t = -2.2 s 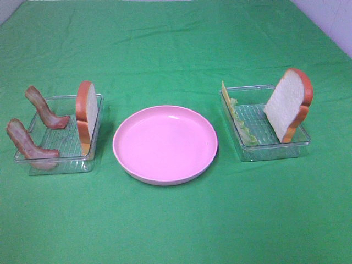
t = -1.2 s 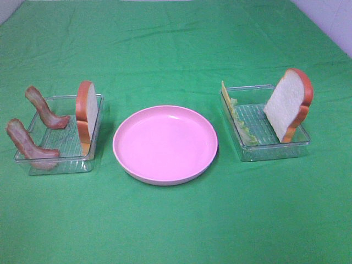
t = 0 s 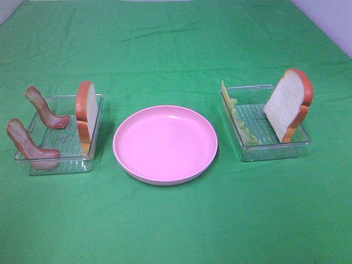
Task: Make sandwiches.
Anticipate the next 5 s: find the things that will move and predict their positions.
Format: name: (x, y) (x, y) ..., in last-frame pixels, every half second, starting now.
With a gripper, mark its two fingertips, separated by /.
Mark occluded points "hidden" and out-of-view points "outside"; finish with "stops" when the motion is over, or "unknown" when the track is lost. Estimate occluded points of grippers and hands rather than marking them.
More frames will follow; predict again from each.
white bread slice: (87, 117) (87, 117) (87, 117) (87, 117) (87, 117) (87, 117) (88, 118) (90, 90) (113, 75) (146, 100) (169, 120)
left gripper: outside outside (14, 75)/(59, 68) (40, 86)/(84, 83) (67, 100)/(109, 102) (72, 105)/(105, 108) (79, 107)/(98, 110) (74, 73)/(94, 77) (90, 59)/(111, 60) (124, 89)/(140, 85) (150, 111)/(165, 107)

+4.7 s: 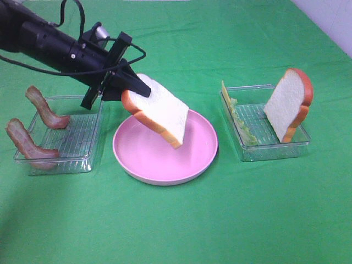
white bread slice: (156, 110) (176, 124) (176, 131) (174, 136) (168, 140) (165, 145) (163, 147) stops
left gripper: (134, 101)/(149, 96) (158, 116)/(172, 112) (159, 122)/(173, 118) (152, 127)/(175, 120) (137, 130)/(175, 120) (112, 97)/(148, 92) (68, 53)/(108, 51) (29, 20)/(75, 18) outside outside outside

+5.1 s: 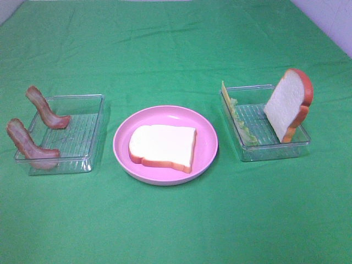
round lettuce leaf: (243, 124) (243, 124) (243, 124) (243, 124) (243, 124) (243, 124) (243, 124) (243, 124) (244, 123) (250, 115) (262, 92)
right gripper: outside outside outside (323, 115)/(348, 121) (284, 88)/(320, 91) (243, 105)/(280, 102) (229, 116)/(262, 113) (232, 118)/(259, 114) (239, 118)/(251, 115) (249, 108)/(253, 106) (262, 83)/(266, 81)

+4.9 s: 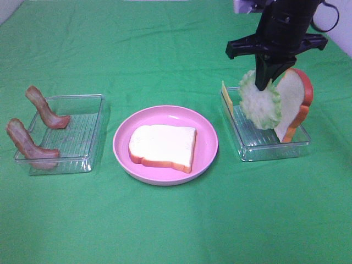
round lettuce leaf: (260, 100) (237, 66) (171, 66) (131, 108) (131, 127) (148, 134) (162, 140) stops
right gripper: (260, 90)/(264, 89) (239, 55)/(242, 55) (175, 52)/(179, 56) (133, 98)/(136, 101) (132, 118)/(137, 121) (144, 120)/(164, 125) (160, 121)/(194, 127) (209, 115)/(247, 116) (257, 109)/(301, 104) (316, 122)/(348, 116) outside

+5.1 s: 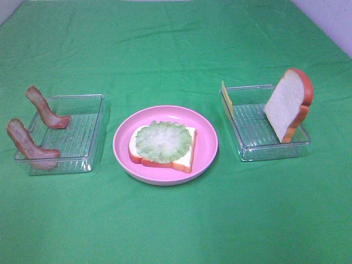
bacon strip: (30, 146) (30, 146) (30, 146) (30, 146) (30, 146) (30, 146) (30, 146) (31, 146) (32, 146) (56, 125) (102, 83)
left gripper: outside outside outside outside outside outside outside (7, 143)/(31, 137) (18, 137)/(24, 136) (45, 112)/(49, 110) (95, 68)/(99, 64)

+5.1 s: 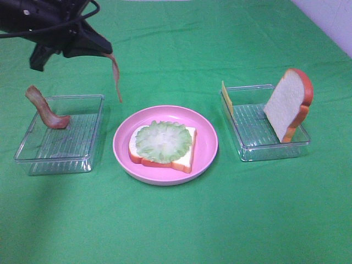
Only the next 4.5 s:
bacon strip: (114, 71) (199, 118) (187, 117) (179, 128) (171, 131) (163, 133) stops
left gripper: (109, 56)/(112, 52) (196, 107)/(199, 102) (179, 107)/(182, 103) (164, 123)/(167, 119) (150, 129)/(158, 123) (134, 132)/(147, 123) (82, 108)/(110, 93) (34, 86)/(69, 68) (4, 76)/(14, 65) (0, 87)/(25, 80)

